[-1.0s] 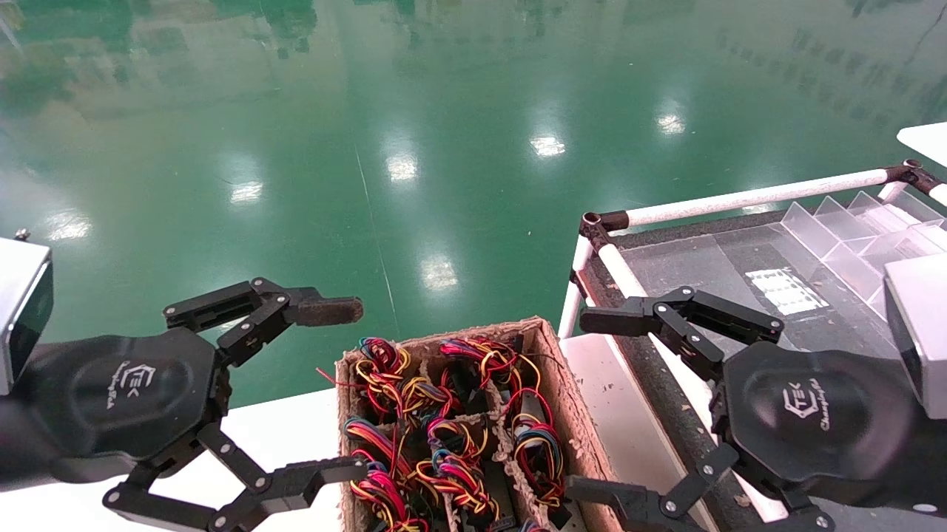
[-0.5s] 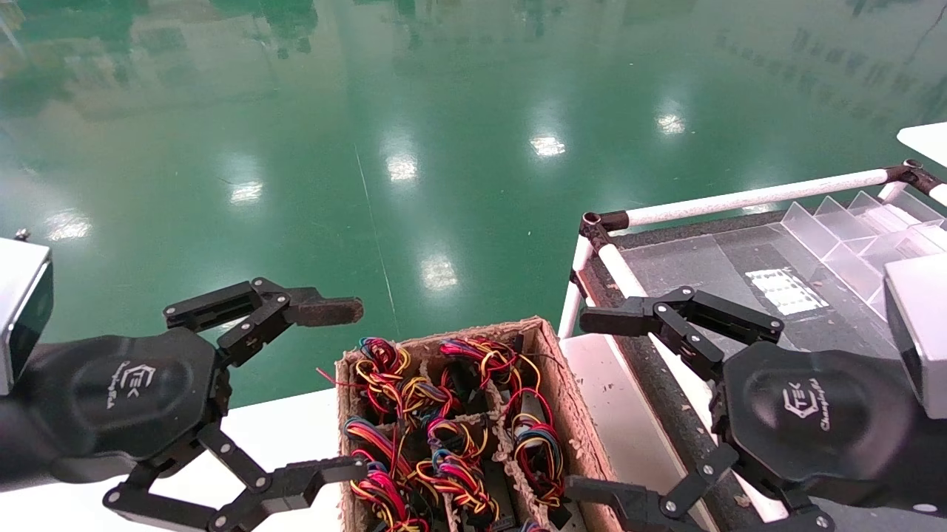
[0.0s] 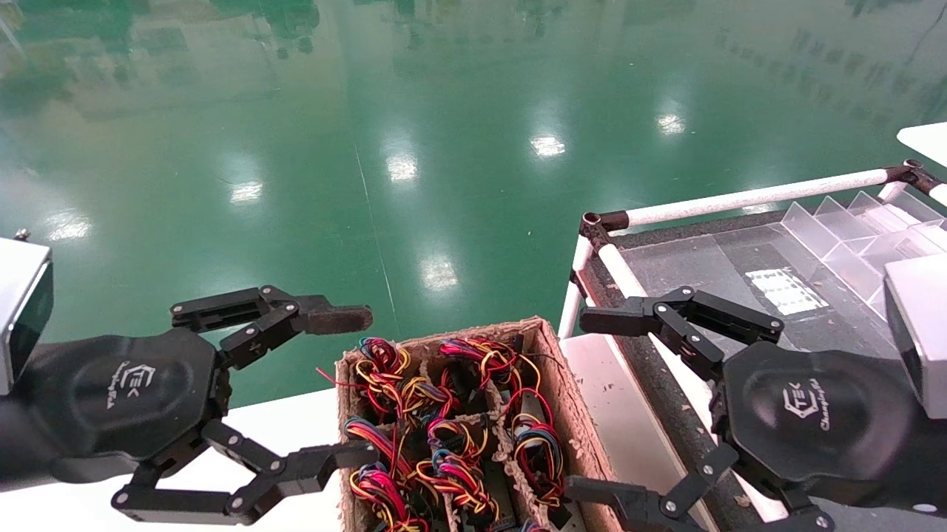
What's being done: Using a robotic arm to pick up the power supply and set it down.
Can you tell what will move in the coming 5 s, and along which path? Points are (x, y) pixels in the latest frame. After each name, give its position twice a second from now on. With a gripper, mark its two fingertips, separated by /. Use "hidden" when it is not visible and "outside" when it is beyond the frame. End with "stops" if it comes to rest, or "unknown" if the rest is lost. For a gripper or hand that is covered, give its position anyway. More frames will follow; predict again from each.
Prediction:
robot's left gripper: (371, 460)/(366, 314) (387, 426)/(382, 337) (393, 393)/(391, 364) (393, 383)/(393, 373) (392, 398)/(390, 359) (383, 436)/(378, 329) (369, 464)/(364, 312) (365, 471)/(360, 308) stops
robot's right gripper: (600, 491)/(602, 359) (600, 491)/(602, 359) (600, 491)/(602, 359) (600, 490)/(602, 359) (592, 452)/(604, 346) (555, 432)/(566, 353) (535, 434)/(532, 360) (555, 457)/(546, 390) (545, 466)/(537, 428) (537, 449)/(534, 437) (546, 410)/(545, 403)

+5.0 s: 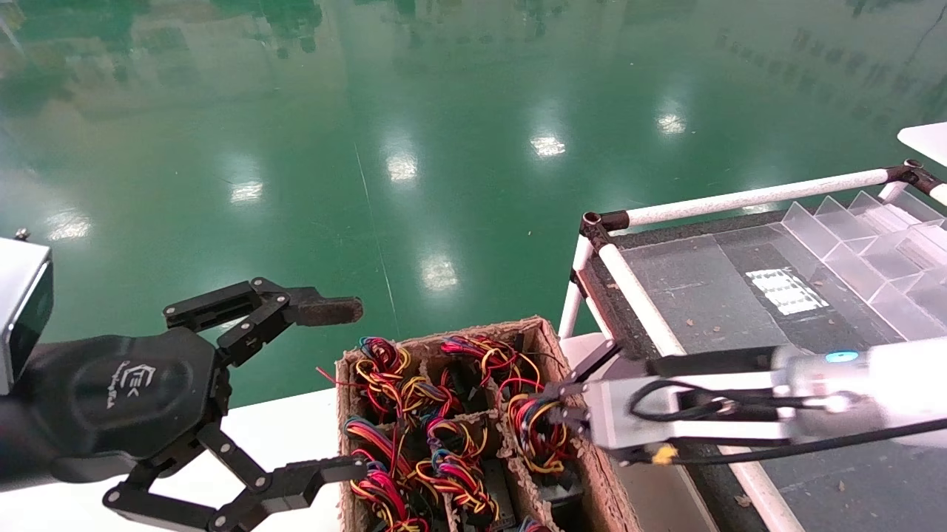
gray power supply with colored cables: (545, 464) (565, 364) (662, 250) (698, 211) (647, 225) (650, 226) (641, 229) stops
robot's right gripper: (546, 410)/(545, 403) (603, 267)/(605, 260) (719, 120)/(724, 114) (717, 126)/(722, 122) (657, 146)/(661, 142) (663, 158)/(668, 152) (677, 182)/(692, 164) (688, 194)/(723, 156) (676, 199)/(721, 152) (642, 238)/(682, 182) (614, 298)/(645, 228)

